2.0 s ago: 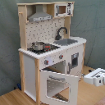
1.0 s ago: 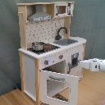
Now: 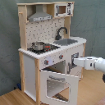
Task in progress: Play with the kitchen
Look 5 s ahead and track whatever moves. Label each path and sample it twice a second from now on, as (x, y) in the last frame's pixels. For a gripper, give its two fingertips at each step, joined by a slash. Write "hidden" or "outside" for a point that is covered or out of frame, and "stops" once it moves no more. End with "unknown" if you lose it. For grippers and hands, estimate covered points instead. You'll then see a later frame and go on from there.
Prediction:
gripper: (73, 58)/(80, 58) (70, 61)/(77, 60) (66, 65)/(73, 65) (63, 72)/(69, 71) (62, 79)/(68, 78) (62, 83)/(68, 84) (63, 85)/(68, 87) (63, 86)/(68, 90) (63, 86)/(68, 91) (63, 85)/(67, 92) (64, 83)/(67, 91)

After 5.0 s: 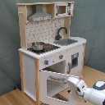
white oven door with window: (58, 90) (58, 90) (59, 89) (58, 87) (58, 85) (57, 84) (57, 84) (55, 83) (54, 82) (53, 81) (53, 81)
gripper: (64, 83)/(67, 91) (67, 81)/(70, 89) (71, 78)/(73, 87) (74, 74)/(75, 83) (72, 71)/(72, 80) (67, 70)/(68, 78) (63, 68)/(64, 77) (59, 67)/(60, 75) (57, 66)/(58, 74) (61, 66)/(61, 75) (65, 66)/(65, 75)

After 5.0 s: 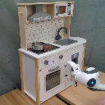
gripper: (65, 66)/(65, 75) (67, 62)/(67, 71) (69, 58)/(69, 67) (69, 56)/(70, 65) (68, 54)/(70, 62) (67, 53)/(70, 60) (66, 54)/(70, 60) (65, 53)/(70, 57) (64, 49)/(69, 53) (60, 44)/(66, 49) (59, 36)/(64, 44)

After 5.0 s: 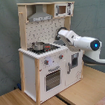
gripper: (59, 36)/(64, 44) (57, 32)/(62, 41) (57, 30)/(62, 40) (58, 29)/(63, 38) (58, 27)/(64, 37) (58, 26)/(64, 35) (57, 25)/(63, 33) (56, 25)/(62, 33) (54, 25)/(61, 33) (53, 27)/(60, 34) (51, 28)/(59, 35)

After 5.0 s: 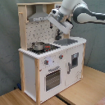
gripper: (51, 28)/(59, 35) (50, 30)/(57, 36) (49, 31)/(55, 36) (48, 32)/(54, 37) (47, 35)/(53, 39) (45, 37)/(52, 41) (43, 38)/(50, 42) (41, 39)/(48, 43) (39, 39)/(46, 43) (39, 40)/(47, 44) (39, 46)/(48, 48)

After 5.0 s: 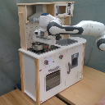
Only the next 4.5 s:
small silver pot: (38, 46) (38, 46) (38, 46) (39, 43) (43, 43) (47, 42) (51, 39) (56, 36) (58, 35) (59, 35)
gripper: (39, 46)/(48, 48) (42, 48)/(46, 49) (43, 48)/(43, 48) (45, 44)/(45, 44) (49, 43)/(49, 43) (53, 41)/(53, 41) (58, 38)/(58, 38) (62, 34)/(62, 34) (64, 34)/(64, 34) (64, 35)/(64, 35)

